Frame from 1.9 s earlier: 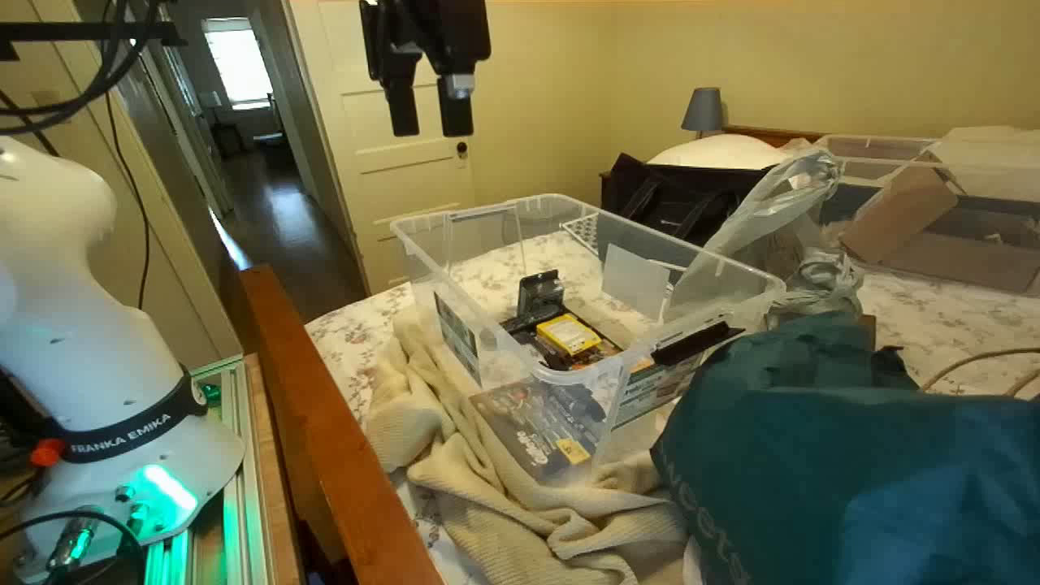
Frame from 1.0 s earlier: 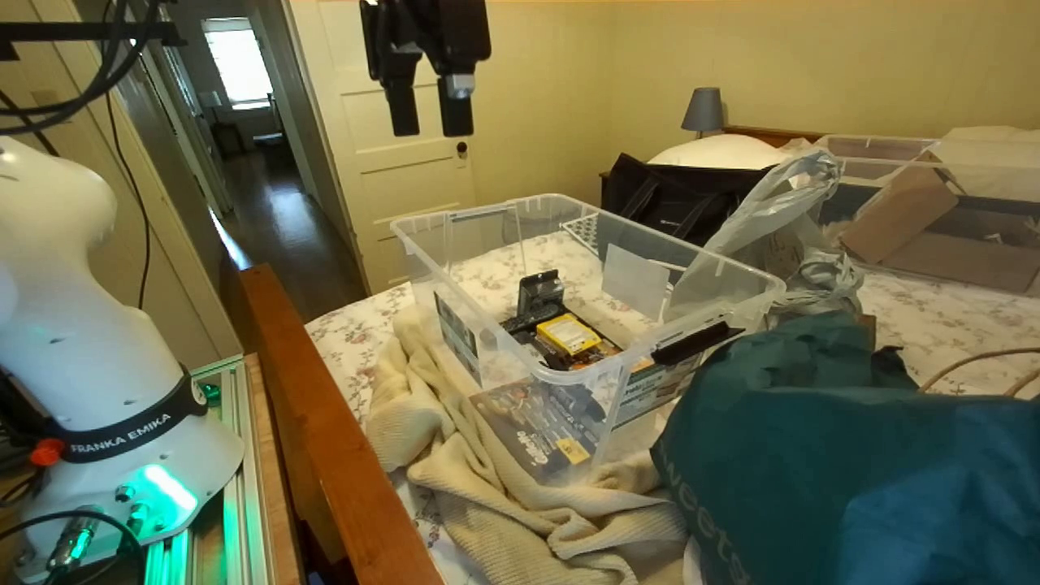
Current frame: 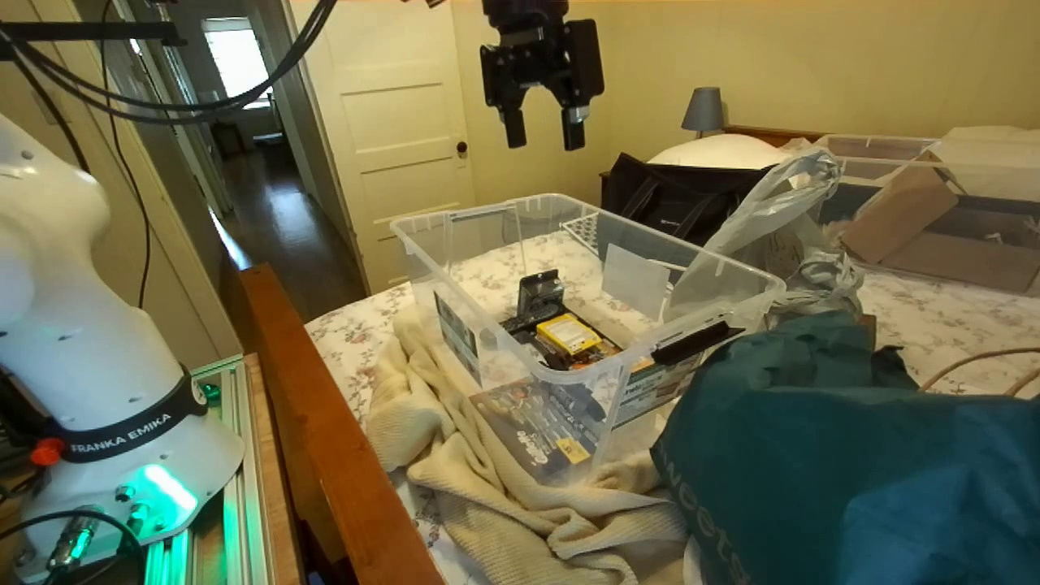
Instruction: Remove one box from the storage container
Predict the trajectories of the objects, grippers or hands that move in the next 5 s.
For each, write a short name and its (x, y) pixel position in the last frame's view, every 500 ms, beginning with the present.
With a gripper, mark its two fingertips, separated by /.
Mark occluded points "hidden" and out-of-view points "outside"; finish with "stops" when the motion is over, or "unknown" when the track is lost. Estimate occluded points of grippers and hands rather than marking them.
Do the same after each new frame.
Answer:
gripper: (574, 148)/(521, 148) (589, 160)/(537, 156) (582, 171)/(542, 158) (593, 198)/(571, 176) (606, 246)/(598, 223) (607, 254)/(601, 231) (609, 286)/(606, 260) (635, 314)/(634, 283) (641, 322)/(641, 291) (641, 333)/(643, 301) (644, 352)/(650, 319)

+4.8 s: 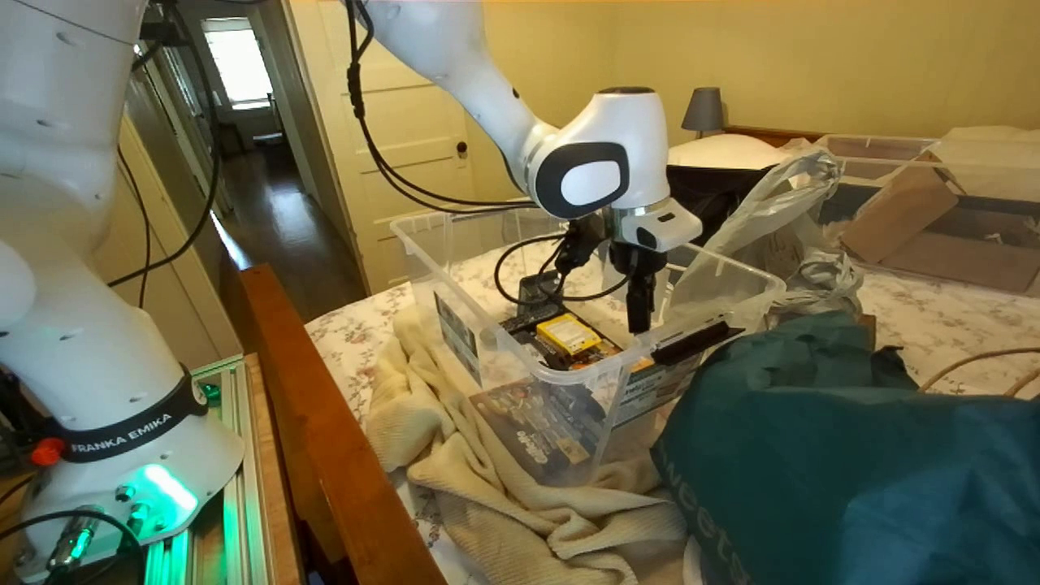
gripper: (643, 346)/(647, 313) (646, 360)/(654, 328) (651, 373)/(659, 341) (649, 386)/(658, 354) (644, 398)/(654, 366) (640, 400)/(650, 369) (631, 403)/(641, 374) (641, 399)/(651, 370) (645, 396)/(655, 366) (640, 399)/(650, 369) (637, 402)/(645, 380)

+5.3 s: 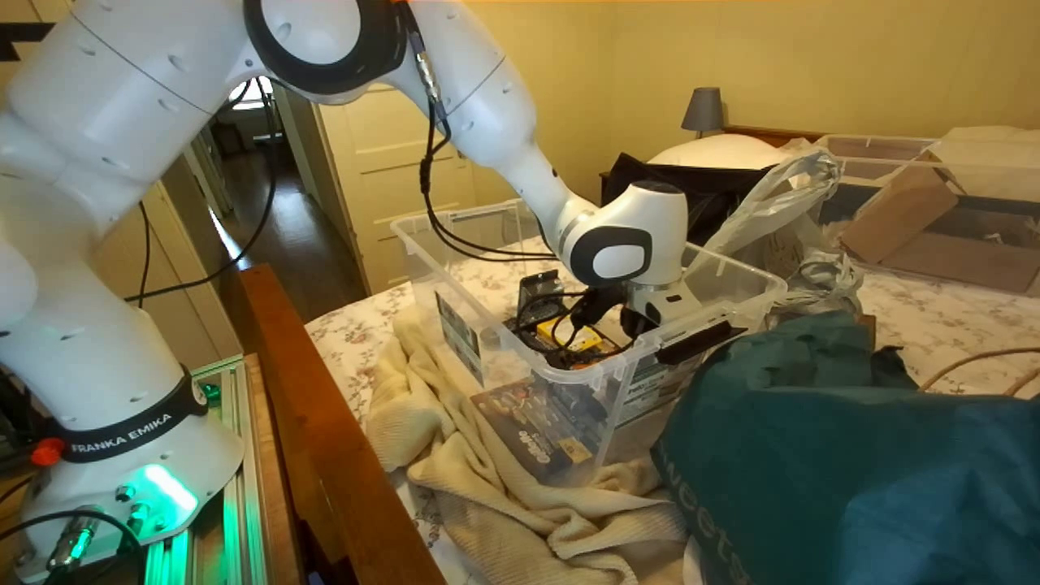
yellow and white box: (660, 392) (660, 391) (666, 375) (678, 333) (698, 287) (717, 255) (727, 227) (735, 212) (746, 223) (747, 263) hidden
gripper: (638, 400)/(644, 384) (645, 398)/(651, 382) (657, 386)/(664, 369) (664, 346)/(671, 330) (687, 297)/(692, 282) (707, 267)/(711, 251) (718, 240)/(721, 222) (726, 222)/(729, 203) (735, 235)/(739, 215) (737, 247)/(743, 224) (734, 257)/(744, 220)

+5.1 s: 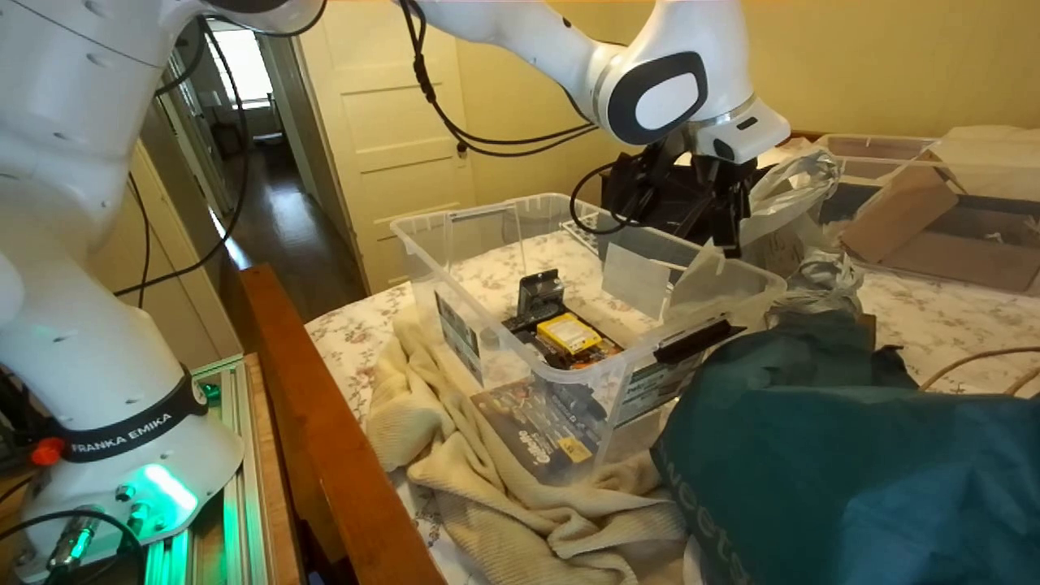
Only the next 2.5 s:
gripper: (734, 257)/(743, 220) (729, 256)/(736, 220) (712, 253)/(716, 217) (692, 259)/(692, 224) (679, 264)/(672, 231) (661, 272)/(650, 241)

